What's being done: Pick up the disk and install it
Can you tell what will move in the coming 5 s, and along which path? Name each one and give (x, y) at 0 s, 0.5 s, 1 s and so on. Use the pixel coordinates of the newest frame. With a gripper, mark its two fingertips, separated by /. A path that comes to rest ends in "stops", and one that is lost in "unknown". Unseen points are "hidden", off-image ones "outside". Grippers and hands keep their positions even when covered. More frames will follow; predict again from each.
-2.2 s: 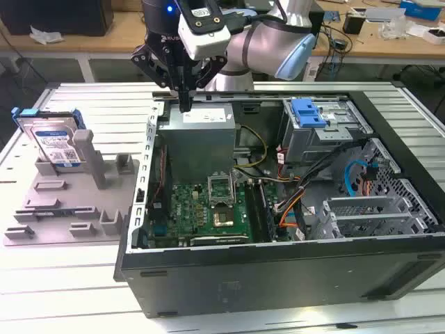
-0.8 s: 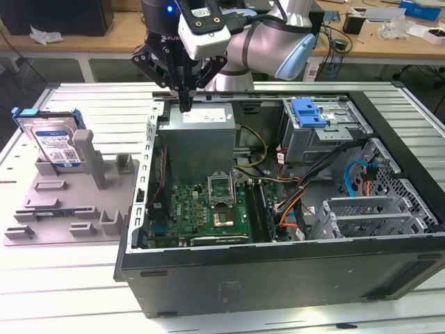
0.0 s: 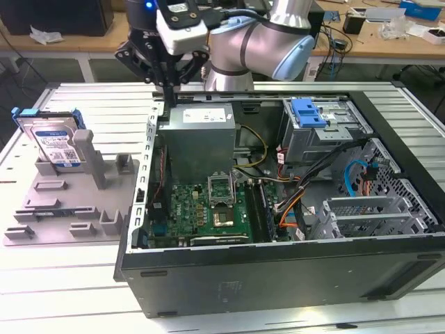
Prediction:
gripper: (174, 108)/(174, 108) (165, 104)/(165, 104) (152, 101)/(152, 101) (138, 99)/(138, 99) (125, 99)/(124, 99) (111, 98)/(110, 98) (93, 98)/(92, 98) (78, 97)/(77, 97) (62, 96)/(62, 96) (47, 94)/(46, 94) (35, 92)/(35, 92)

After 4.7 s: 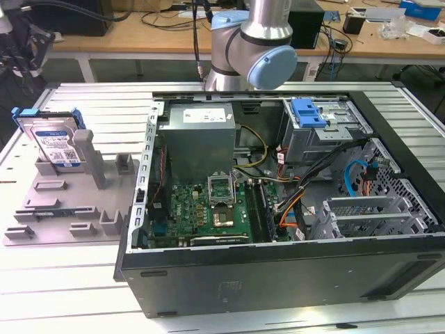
gripper: (41, 93)/(41, 93) (35, 92)/(34, 92) (35, 92)/(34, 92) (35, 92)/(34, 92) (35, 92)/(34, 92) (35, 92)/(34, 92) (34, 92)/(33, 92) (33, 92)/(32, 92) stops

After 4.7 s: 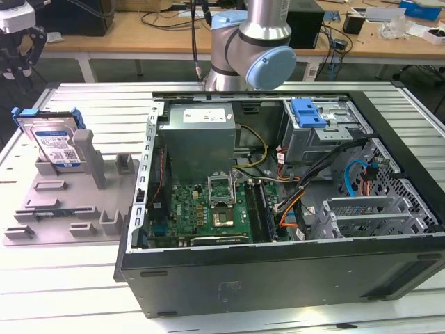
gripper: (31, 94)/(30, 94) (30, 95)/(29, 95) (29, 95)/(29, 95) (35, 93)/(21, 99) (36, 92)/(19, 100) (35, 92)/(19, 101) (34, 92)/(20, 102) stops

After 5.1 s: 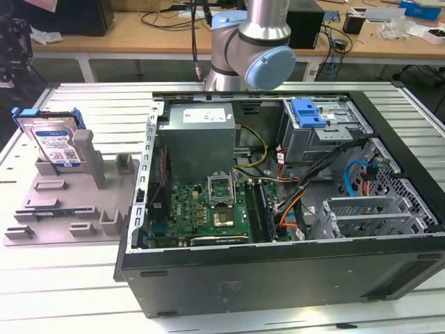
gripper: (32, 93)/(24, 103) (34, 93)/(26, 104) (34, 93)/(26, 104) (33, 94)/(24, 104) (32, 96)/(24, 106) (34, 100)/(26, 110) (35, 102)/(27, 112) (36, 104)/(28, 114) (37, 105)/(29, 116) (38, 107)/(30, 118) (39, 109)/(31, 120)

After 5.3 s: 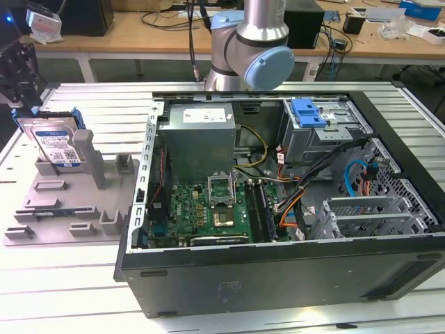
gripper: (39, 111)/(32, 121) (41, 113)/(33, 124) (42, 115)/(34, 125) (42, 116)/(35, 127) (44, 119)/(36, 129) (44, 120)/(37, 131) (45, 122)/(38, 132) (45, 123)/(38, 134) (46, 124)/(39, 135) stops

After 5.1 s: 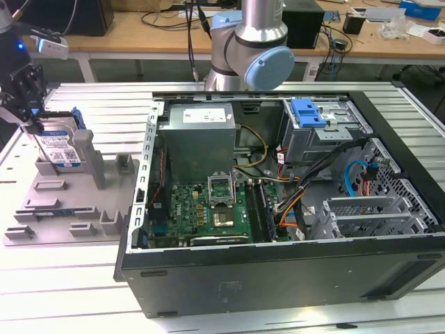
hard disk in blue caddy: (57, 141) (57, 141) (57, 141) (57, 141) (54, 135) (51, 129) (48, 122) (43, 111) (40, 103) (36, 96) (33, 90)
gripper: (47, 127)/(40, 137) (46, 128)/(40, 137) (46, 128)/(40, 137) (46, 128)/(41, 137) (45, 125)/(39, 134) (42, 119)/(35, 128) (35, 107)/(28, 116) (28, 95)/(21, 103) (24, 87)/(17, 96) (20, 80)/(12, 88) (16, 71)/(7, 79)

